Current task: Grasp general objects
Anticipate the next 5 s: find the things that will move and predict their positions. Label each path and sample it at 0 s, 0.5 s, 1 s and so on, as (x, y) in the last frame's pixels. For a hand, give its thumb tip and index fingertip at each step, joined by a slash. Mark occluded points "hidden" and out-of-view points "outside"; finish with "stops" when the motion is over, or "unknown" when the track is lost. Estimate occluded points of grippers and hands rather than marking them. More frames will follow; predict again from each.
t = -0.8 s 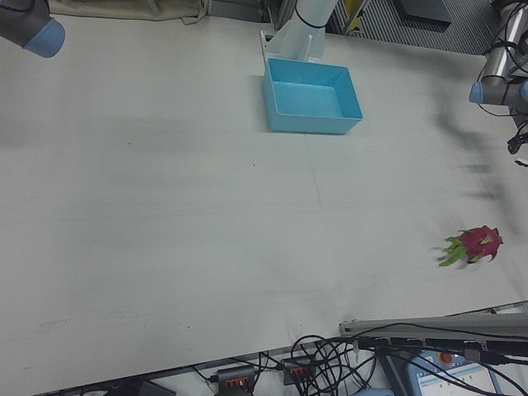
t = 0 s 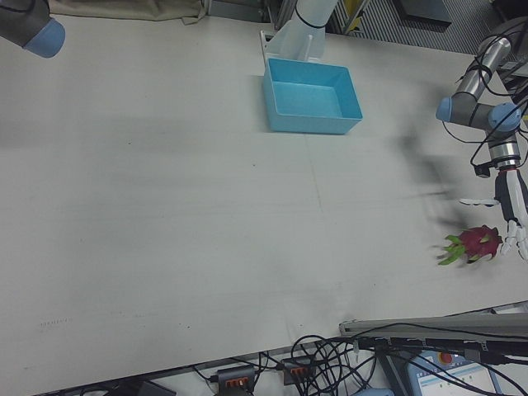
dragon fruit: (473, 244) (471, 244) (469, 243) (466, 243) (465, 243) (465, 243) (463, 243) (461, 240) (460, 235) (456, 226) (453, 217)
five-fingered robot hand: (460, 200)/(502, 253) (448, 204)/(489, 254) (436, 208)/(475, 256) (443, 211)/(487, 255) (444, 216)/(482, 256) (444, 221)/(473, 258) (442, 222)/(469, 258) (443, 222)/(465, 255) (450, 222)/(462, 249) (451, 220)/(461, 240) (452, 218)/(460, 230)

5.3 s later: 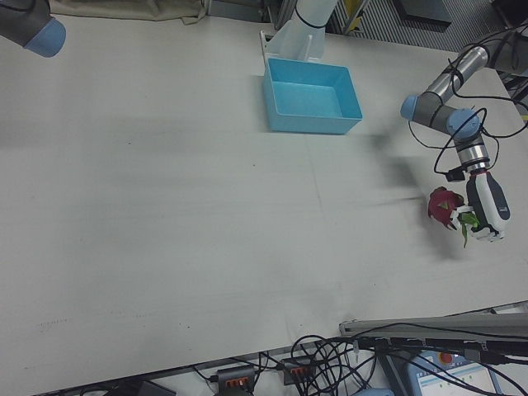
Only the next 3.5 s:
dragon fruit: (450, 211) (447, 204) (439, 195) (415, 177) (392, 159) (380, 130) (359, 107) (338, 85)
five-fingered robot hand: (452, 217)/(460, 224) (447, 211)/(455, 219) (437, 203)/(446, 212) (414, 185)/(422, 193) (390, 167)/(397, 175) (379, 134)/(384, 144) (355, 109)/(357, 119) (331, 83)/(331, 95)

